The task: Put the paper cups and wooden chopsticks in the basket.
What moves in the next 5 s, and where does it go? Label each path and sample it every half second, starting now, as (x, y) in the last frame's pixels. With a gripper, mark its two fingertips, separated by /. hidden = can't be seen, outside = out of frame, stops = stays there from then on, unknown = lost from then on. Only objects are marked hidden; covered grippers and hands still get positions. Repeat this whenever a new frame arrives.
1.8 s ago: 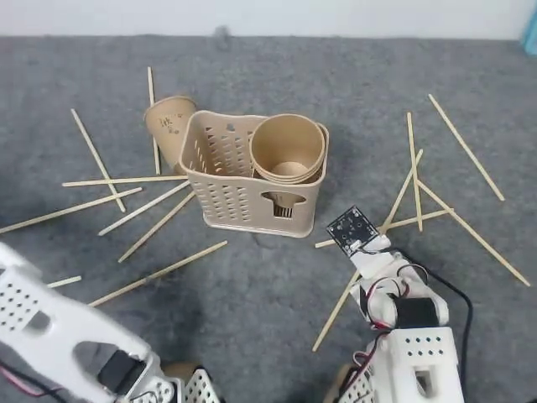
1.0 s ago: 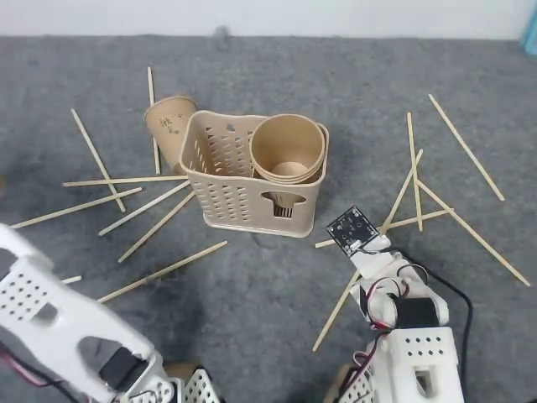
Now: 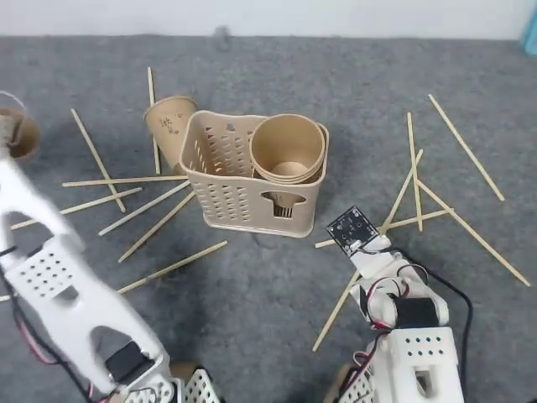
brown paper cup: (15, 139) (65, 155) (65, 155) (65, 155) (65, 155) (60, 157) (14, 163) (4, 170) (5, 164) (6, 160) (5, 159)
left gripper: (2, 141)/(15, 136) outside outside (40, 144)/(64, 136) (60, 151)/(87, 144) (81, 153)/(102, 144) (2, 163)/(13, 156) outside outside outside outside

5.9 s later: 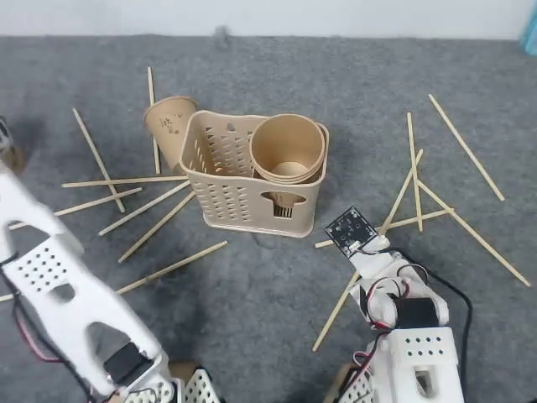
brown paper cup: (4, 158) (7, 156) (7, 156) hidden hidden (128, 111) (282, 116) (271, 126) (280, 136) (287, 144) (288, 146)
left gripper: outside (2, 164)/(12, 156) (3, 163)/(10, 158) outside outside (121, 120)/(145, 119) (263, 128)/(289, 134) (269, 142)/(289, 150) (277, 146)/(320, 169) (242, 129)/(303, 152) (231, 125)/(248, 129)

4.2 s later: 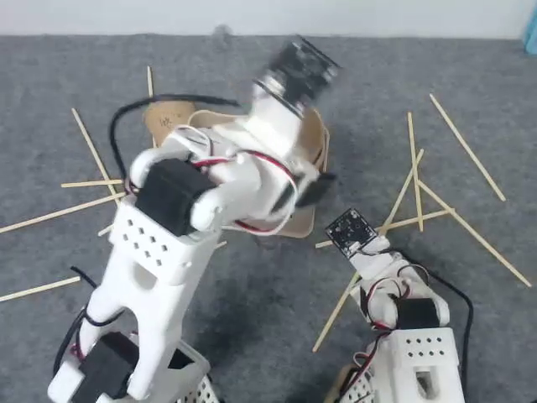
brown paper cup: (286, 140) (288, 146) (288, 146) (288, 149) (288, 150) (287, 149) (287, 149) (287, 149) (287, 149) (291, 150) (305, 154)
brown paper cup: (175, 133) (175, 133) (175, 133) (175, 133) (175, 133) (175, 133) (175, 133) (175, 133) (176, 135) (181, 147) (186, 157)
beige plastic basket: (253, 173) (253, 173) (253, 173) (253, 173) (253, 173) (253, 173) (253, 173) (253, 173) (254, 173) (258, 174) (271, 178)
stack of paper cups: (287, 158) (287, 158) (287, 158) (287, 158) (287, 158) (287, 158) (287, 158) (287, 158) (287, 158) (291, 159) (305, 164)
wooden chopstick: (126, 181) hidden (126, 181) (126, 181) (126, 181) (126, 181) (126, 181) (126, 181) (126, 185) (129, 201) (136, 198)
wooden chopstick: (151, 204) hidden (151, 204) (151, 204) (151, 204) (151, 204) (151, 204) (151, 204) (152, 205) (158, 210) (173, 225)
wooden chopstick: hidden hidden hidden (162, 222) (162, 222) (162, 222) (162, 222) (162, 222) (161, 222) (160, 220) (173, 230)
left gripper: (281, 147)/(336, 177) (216, 117)/(281, 136) (242, 131)/(253, 133) (275, 143)/(280, 145) (242, 123)/(248, 125) (163, 82)/(170, 83) (120, 79)/(127, 79) (132, 108)/(150, 104) (138, 125)/(158, 120) (141, 142)/(161, 136) (139, 154)/(160, 147)

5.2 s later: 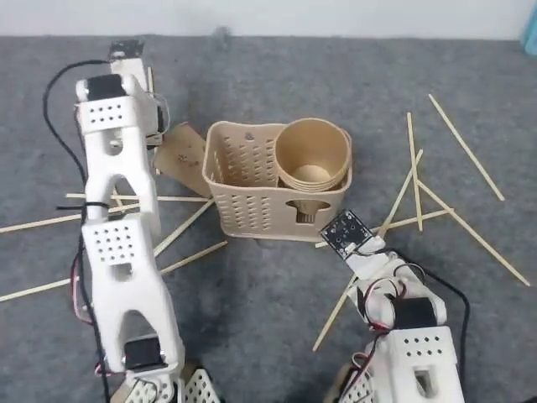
brown paper cup: (311, 156) (320, 158) (327, 160) stops
brown paper cup: (188, 160) (197, 162) (204, 163) (206, 160) (205, 159) (205, 159) (207, 159) (185, 133) (162, 108) (228, 102) (311, 113)
beige plastic basket: (277, 180) (285, 180) (291, 181) stops
stack of paper cups: (311, 165) (320, 168) (326, 169) stops
left gripper: (138, 160)/(159, 151) (157, 167)/(178, 160) (175, 166)/(196, 160) (184, 154)/(204, 149) (180, 147)/(201, 143) (156, 148)/(181, 148) (170, 163)/(190, 160) (151, 136)/(167, 133) (133, 110)/(143, 106) (184, 96)/(194, 94) (263, 106)/(273, 106)

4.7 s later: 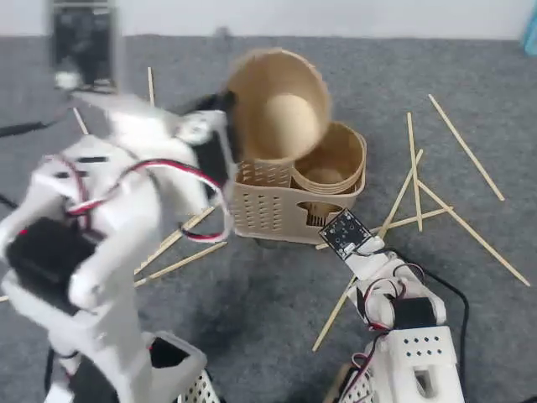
brown paper cup: (278, 106) (334, 118) (336, 138) (333, 143) (330, 149) (326, 154) stops
left gripper: (223, 93)/(233, 93) (289, 115)/(300, 115) (294, 132)/(309, 139) (295, 136)/(307, 141) (296, 140)/(305, 144) (297, 144)/(303, 147) (233, 140)/(239, 143) (168, 137)/(176, 139) (122, 191)/(130, 192) (133, 210)/(141, 211) (134, 210)/(141, 210)
right gripper: (357, 263)/(362, 259) (357, 263)/(362, 259) (357, 263)/(362, 259) (357, 263)/(362, 259) (357, 263)/(362, 259) (357, 263)/(362, 259) (357, 263)/(363, 259) (358, 263)/(364, 259) (369, 262)/(375, 258) (422, 249)/(429, 246) (478, 184)/(492, 177)

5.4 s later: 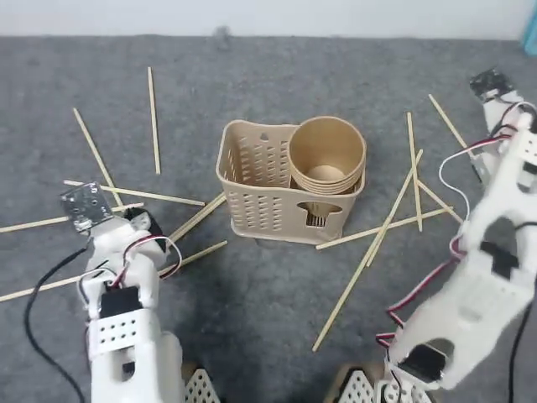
wooden chopstick: (467, 147) (467, 147) hidden hidden hidden hidden hidden hidden (512, 279) (526, 298) hidden
right gripper: (478, 172)/(496, 165) (474, 165)/(482, 161) outside outside outside outside outside outside (509, 290)/(517, 288) (521, 283)/(529, 281) outside

